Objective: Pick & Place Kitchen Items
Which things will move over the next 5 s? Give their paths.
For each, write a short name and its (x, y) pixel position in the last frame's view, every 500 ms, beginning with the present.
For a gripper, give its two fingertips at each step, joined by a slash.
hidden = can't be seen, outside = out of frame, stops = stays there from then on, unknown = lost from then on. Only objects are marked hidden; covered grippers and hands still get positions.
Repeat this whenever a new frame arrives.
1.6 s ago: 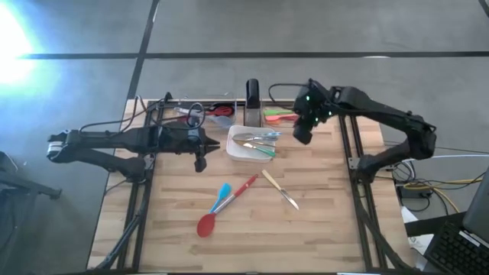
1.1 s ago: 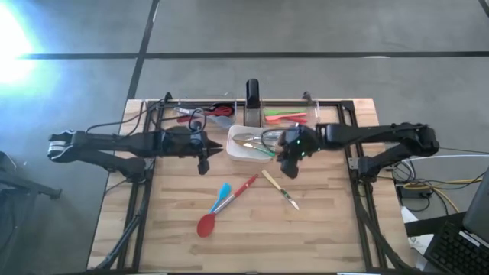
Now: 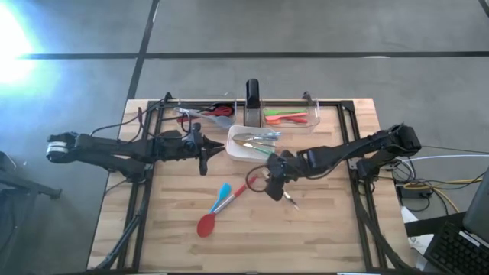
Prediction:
cream-handled knife: (280, 190) (280, 190) (280, 190) (280, 190) (280, 188) (278, 179) (276, 171) (269, 170) (255, 181) (257, 184) (257, 185)
robot's left gripper: (224, 144)/(225, 148) (224, 144)/(225, 148) (224, 144)/(225, 147) (224, 144)/(225, 147) (224, 144)/(225, 147) (224, 144)/(225, 148) (224, 144)/(225, 148) (229, 154)/(229, 158) (239, 178)/(236, 181) (260, 183)/(252, 190) (268, 181)/(260, 189)
robot's right gripper: (265, 180)/(268, 176) (268, 170)/(270, 166) (263, 174)/(268, 169) (261, 176)/(266, 171) (263, 176)/(266, 173) (263, 175)/(265, 173) (266, 165)/(268, 162) (261, 168)/(262, 164) (254, 184)/(254, 179) (255, 186)/(255, 182) (258, 189)/(257, 184)

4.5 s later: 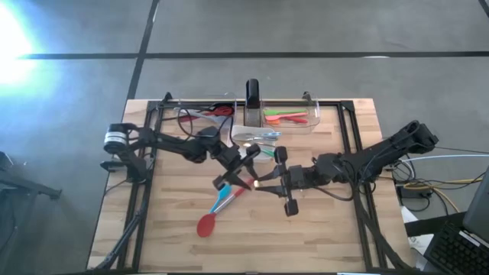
cream-handled knife: (257, 184) (257, 185) (258, 186) (260, 189) (262, 195) (265, 186) (265, 177) (266, 175) (266, 173) (265, 171) (265, 167)
robot's left gripper: (260, 183)/(252, 190) (268, 181)/(260, 189) (268, 187)/(259, 195) (269, 190)/(261, 197) (264, 194)/(263, 196) (270, 190)/(257, 200) (286, 163)/(280, 178) (280, 165)/(274, 180) (281, 172)/(274, 187) (282, 175)/(281, 179) (279, 174)/(278, 177)
robot's right gripper: (255, 186)/(255, 182) (258, 189)/(257, 184) (257, 188)/(256, 184) (258, 192)/(257, 187) (260, 196)/(258, 191) (269, 196)/(267, 191) (264, 179)/(263, 174) (266, 180)/(264, 175) (264, 175)/(263, 171) (264, 174)/(263, 170) (269, 175)/(267, 168)

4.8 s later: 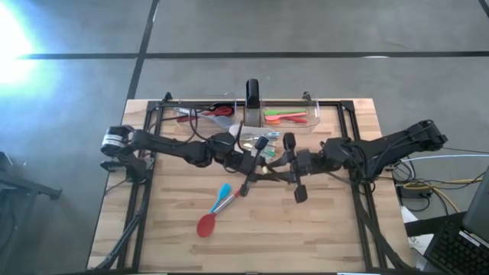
cream-handled knife: (265, 170) (264, 163) (260, 143) (258, 142) stops
robot's left gripper: (281, 176)/(280, 179) (269, 165)/(268, 168) (261, 135)/(261, 138) (259, 141)/(258, 143) (258, 140)/(257, 142) (262, 138)/(260, 144) (243, 136)/(241, 147) (221, 154)/(222, 166) (232, 177)/(232, 188) (238, 182)/(239, 193) (245, 180)/(249, 189)
robot's right gripper: (264, 175)/(263, 170) (285, 175)/(281, 162) (286, 175)/(285, 165) (288, 172)/(287, 164) stops

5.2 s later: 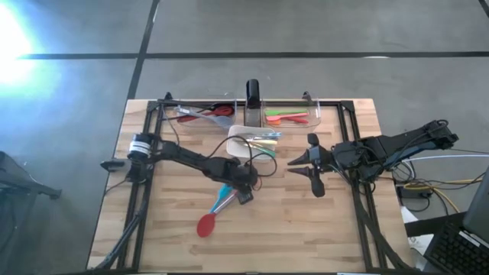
large red serving spoon: (225, 208) (219, 196) (215, 179) (212, 152) (207, 128) (201, 109) (196, 95) (207, 95) (211, 99) stops
blue silicone spoon: (219, 199) (213, 194) (209, 190) stops
robot's left gripper: (243, 180)/(247, 190) (247, 182)/(248, 185) (247, 169)/(247, 173) (221, 133)/(222, 137) (192, 108)/(194, 111) (177, 82)/(180, 84) (174, 73)/(176, 73) (188, 72)/(190, 72) (195, 77)/(198, 77) (200, 85)/(209, 87) (193, 92)/(201, 94)
robot's right gripper: (288, 170)/(288, 165) (288, 170)/(288, 165) (289, 171)/(288, 167) (288, 171)/(288, 167) (281, 172)/(281, 168) (274, 175)/(274, 171) stops

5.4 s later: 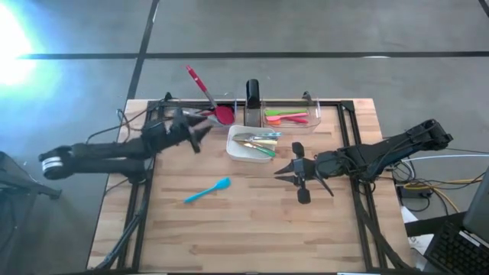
blue silicone spoon: (209, 190) (209, 190) (209, 190) (209, 190) (209, 190) (209, 190) (208, 187) (207, 178) (219, 164) (239, 150) (255, 154)
robot's left gripper: (208, 115)/(212, 124) (196, 152)/(198, 162) (201, 178)/(201, 190) (215, 179)/(213, 190) (221, 173)/(220, 185) (225, 177)/(222, 189) (222, 179)/(221, 186) (221, 181)/(221, 182) (238, 159)/(238, 160) (244, 147)/(244, 148) (260, 151)/(260, 153)
robot's right gripper: (275, 177)/(275, 174) (275, 177)/(275, 174) (275, 177)/(274, 174) (274, 176)/(273, 173) (274, 176)/(274, 174) (274, 177)/(274, 174) (274, 177)/(274, 174) (274, 177)/(274, 174) (274, 177)/(274, 174) (272, 175)/(272, 172) (270, 164)/(271, 157)

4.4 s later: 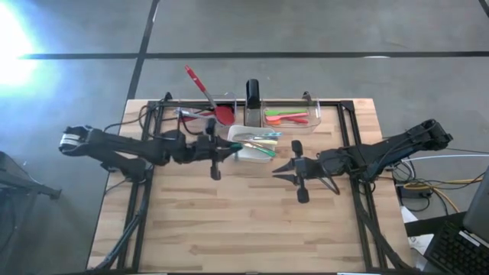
blue silicone spoon: (236, 150) (252, 153) (266, 155) (269, 154) (272, 146) (278, 134) (290, 102) (290, 93) (290, 103) (289, 110) (288, 111)
robot's left gripper: (242, 145)/(242, 146) (256, 150)/(256, 151) (272, 153)/(272, 154) (275, 153)/(275, 154) (269, 145)/(269, 158) (229, 107)/(238, 118) (227, 119)/(234, 131) (233, 133)/(238, 146) (231, 142)/(232, 156) stops
robot's right gripper: (273, 176)/(273, 173) (270, 164)/(271, 159) (267, 163)/(268, 154) (267, 159)/(267, 157) (276, 148)/(276, 147) (286, 138)/(286, 137) (300, 111)/(300, 110) (300, 101)/(300, 101) (298, 109)/(299, 108) (296, 114)/(296, 114) (295, 116)/(295, 116)

